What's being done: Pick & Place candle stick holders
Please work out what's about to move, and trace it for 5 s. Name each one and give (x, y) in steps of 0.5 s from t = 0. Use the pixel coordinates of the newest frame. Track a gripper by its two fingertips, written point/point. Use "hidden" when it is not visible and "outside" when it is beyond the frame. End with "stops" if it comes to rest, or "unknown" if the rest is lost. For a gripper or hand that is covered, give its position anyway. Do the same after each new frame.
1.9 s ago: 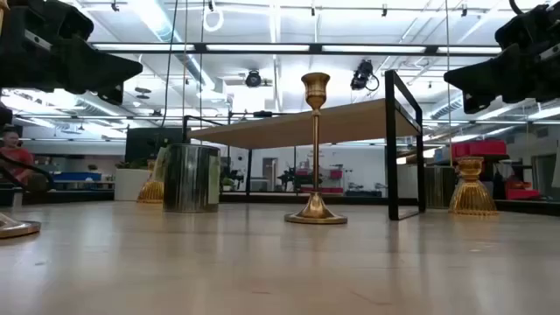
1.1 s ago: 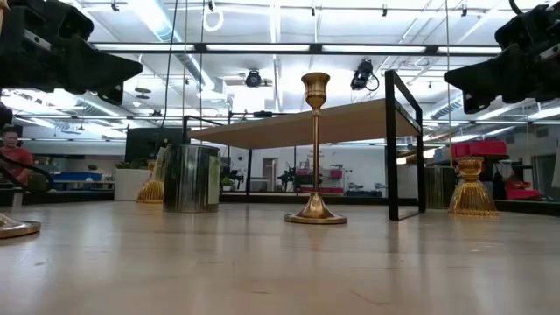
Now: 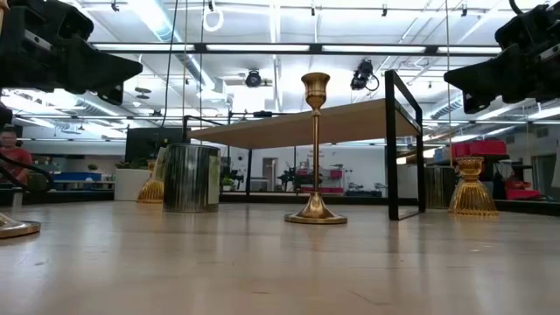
robot's right gripper: (445, 77)/(444, 77) (445, 77)/(444, 77) (445, 77)/(444, 77) (445, 77)/(444, 77) (445, 77)/(444, 77) (445, 77)/(444, 77) (445, 77)/(444, 77) (444, 75)/(443, 76) (447, 41)/(446, 42) (453, 8)/(452, 9) outside

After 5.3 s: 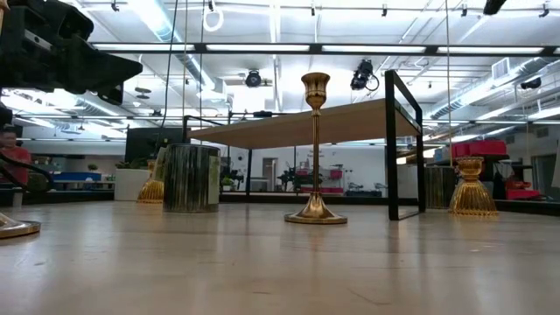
robot's right gripper: outside outside outside outside outside outside outside (361, 18)/(363, 23) (377, 52)/(386, 60) (374, 60)/(386, 68) (388, 81)/(403, 84)

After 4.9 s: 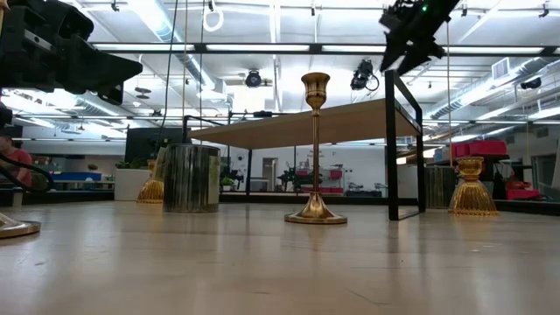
robot's right gripper: (383, 73)/(397, 78) (397, 94)/(414, 94) (413, 101)/(435, 98) (424, 120)/(451, 113) (422, 123)/(449, 116) (417, 126)/(445, 121) (424, 140)/(452, 134) (422, 156)/(451, 151) (419, 168)/(448, 163) stops

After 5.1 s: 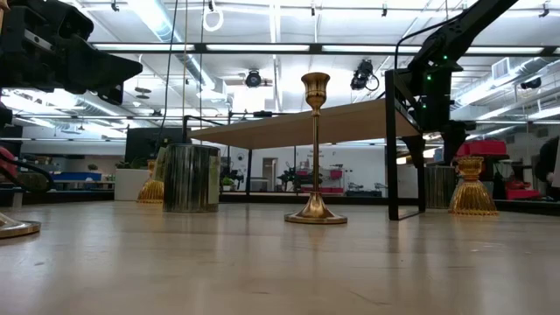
shiny silver cylindrical candle holder: (439, 187) (439, 187) (439, 187) (439, 187) (439, 187) (439, 187) (440, 173) (433, 148) (425, 120) (417, 93) (382, 75)
robot's right gripper: (417, 168)/(447, 164) (417, 168)/(449, 166) (417, 172)/(450, 171) (418, 182)/(451, 182) (417, 181)/(451, 181) (419, 181)/(450, 181) (421, 168)/(451, 170) (421, 138)/(450, 140) (407, 100)/(433, 104) (400, 83)/(422, 89) (375, 60)/(387, 77)

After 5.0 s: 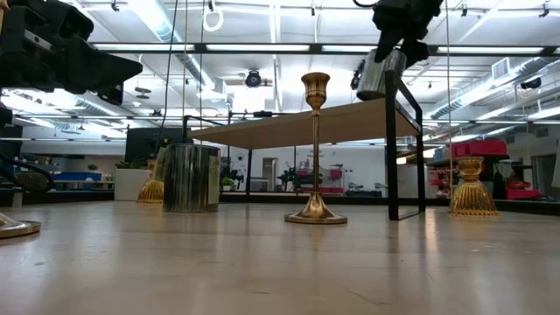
shiny silver cylindrical candle holder: (382, 75) (379, 78) (376, 81) (377, 84) (381, 88) (384, 89) stops
robot's right gripper: (375, 60)/(387, 77) (364, 55)/(375, 75) (368, 69)/(377, 86) (370, 71)/(378, 87) (375, 81)/(384, 92) (375, 78)/(385, 90) (379, 82)/(391, 93) (379, 85)/(390, 95) (376, 84)/(390, 95) (375, 80)/(389, 92) (381, 62)/(395, 78)

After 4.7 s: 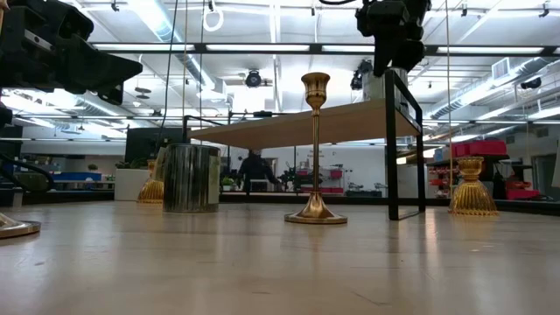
robot's right gripper: (376, 75)/(390, 88) (391, 51)/(403, 69) (420, 40)/(429, 59) (448, 56)/(454, 73) (480, 103)/(480, 112) (486, 137)/(483, 141) (490, 153)/(488, 155) (485, 152)/(486, 155) (480, 151)/(485, 155) (465, 155)/(474, 155) (466, 164)/(475, 164)

